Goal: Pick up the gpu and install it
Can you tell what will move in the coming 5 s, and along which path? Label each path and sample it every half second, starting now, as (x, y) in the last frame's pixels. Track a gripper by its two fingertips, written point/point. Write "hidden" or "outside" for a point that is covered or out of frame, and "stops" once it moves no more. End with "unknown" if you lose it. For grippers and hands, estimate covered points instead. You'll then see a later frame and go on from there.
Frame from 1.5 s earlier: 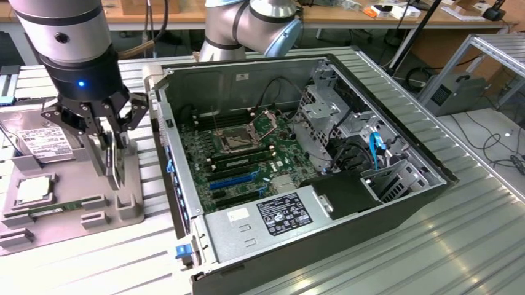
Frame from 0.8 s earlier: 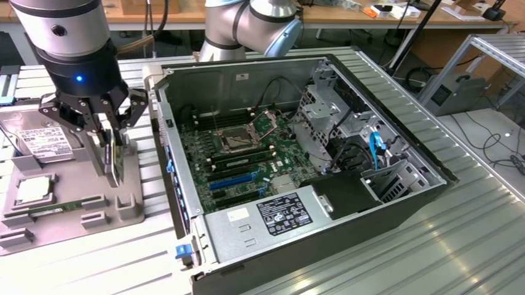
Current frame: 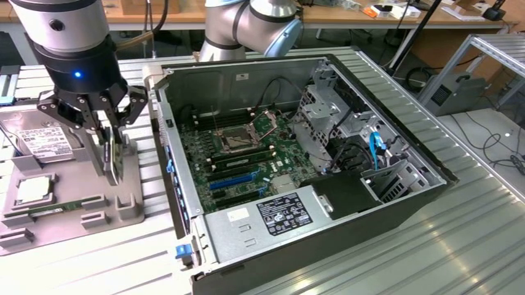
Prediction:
graphics card: (112, 157) (112, 155) (111, 153) (110, 152) (110, 151) (109, 149) (109, 147) (108, 145) (108, 143) (107, 141) (106, 139)
gripper: (119, 138)/(107, 140) (119, 137)/(107, 138) (118, 135)/(106, 136) (118, 133)/(106, 135) (117, 132)/(105, 133) (117, 131)/(105, 132) (116, 129)/(104, 130) (116, 127)/(103, 128) (115, 125)/(103, 126) (114, 123)/(102, 124) (114, 120)/(101, 122)

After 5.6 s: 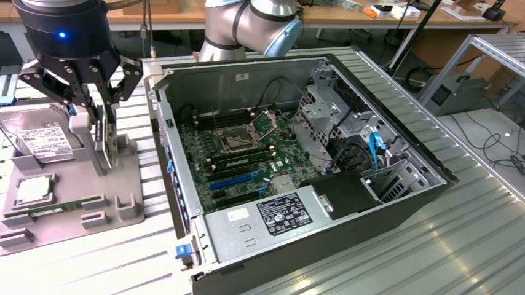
graphics card: (106, 137) (105, 135) (105, 133) (104, 132) (103, 130) (103, 128) (102, 127) (102, 125) (101, 123) stops
gripper: (113, 118)/(100, 119) (112, 116)/(99, 118) (112, 115)/(99, 116) (111, 113)/(98, 114) (111, 111)/(98, 113) (110, 109)/(97, 111) (110, 108)/(96, 109) (109, 106)/(96, 107) (109, 104)/(95, 105) (108, 103)/(94, 104) (107, 100)/(94, 101)

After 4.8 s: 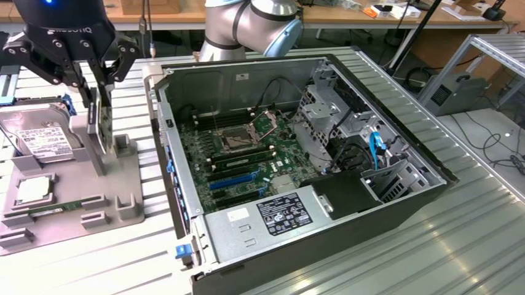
graphics card: (99, 120) (99, 118) (98, 115) (97, 112) (96, 110) (95, 108) (94, 107) (94, 105) (93, 103) (92, 101) (91, 99)
gripper: (108, 101)/(94, 102) (107, 99)/(93, 100) (106, 95)/(92, 96) (105, 92)/(91, 93) (104, 90)/(90, 91) (104, 88)/(89, 89) (103, 87)/(89, 87) (103, 85)/(88, 86) (102, 82)/(87, 83) (101, 80)/(87, 81) (101, 78)/(86, 79)

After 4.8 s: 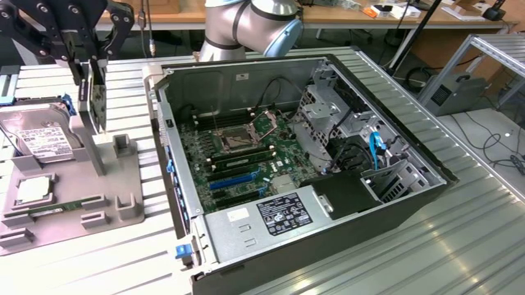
graphics card: (92, 100) (91, 97) (90, 95) (90, 94) (89, 93) (90, 92) (94, 90) (98, 89) (103, 88) (109, 87) (114, 86)
gripper: (101, 79)/(86, 80) (100, 77)/(85, 78) (99, 73)/(84, 74) (98, 70)/(83, 70) (98, 69)/(83, 70) (98, 69)/(83, 70) (102, 69)/(87, 70) (106, 69)/(91, 69) (111, 68)/(96, 69) (116, 68)/(102, 69) (122, 68)/(107, 68)

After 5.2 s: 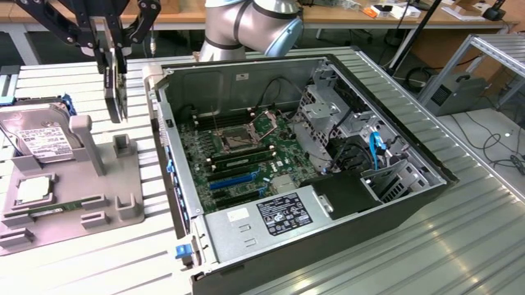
graphics card: (116, 86) (122, 86) (128, 85) (132, 84) (137, 84) (142, 83) (147, 83) (152, 82) (156, 82) (160, 81) (164, 80)
gripper: (123, 68)/(109, 68) (127, 67)/(113, 68) (134, 67)/(120, 67) (138, 67)/(124, 67) (144, 66)/(130, 67) (148, 66)/(135, 67) (152, 66)/(139, 66) (158, 65)/(144, 66) (162, 65)/(149, 66) (166, 65)/(153, 65) (170, 64)/(157, 65)

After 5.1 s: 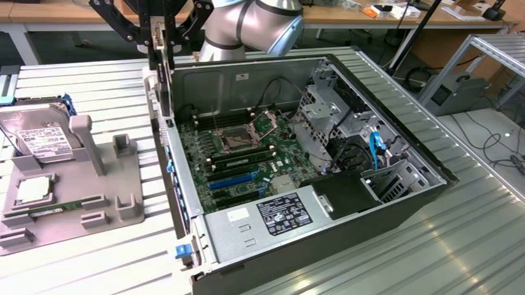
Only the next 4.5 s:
graphics card: (165, 80) (168, 80) (172, 79) (175, 79) (177, 79) (181, 79) (183, 79) (186, 80) stops
gripper: (170, 64)/(158, 65) (173, 64)/(160, 65) (175, 64)/(163, 65) (179, 64)/(166, 64) (182, 64)/(169, 64) (184, 63)/(172, 64) (188, 63)/(175, 64) (190, 63)/(177, 64) stops

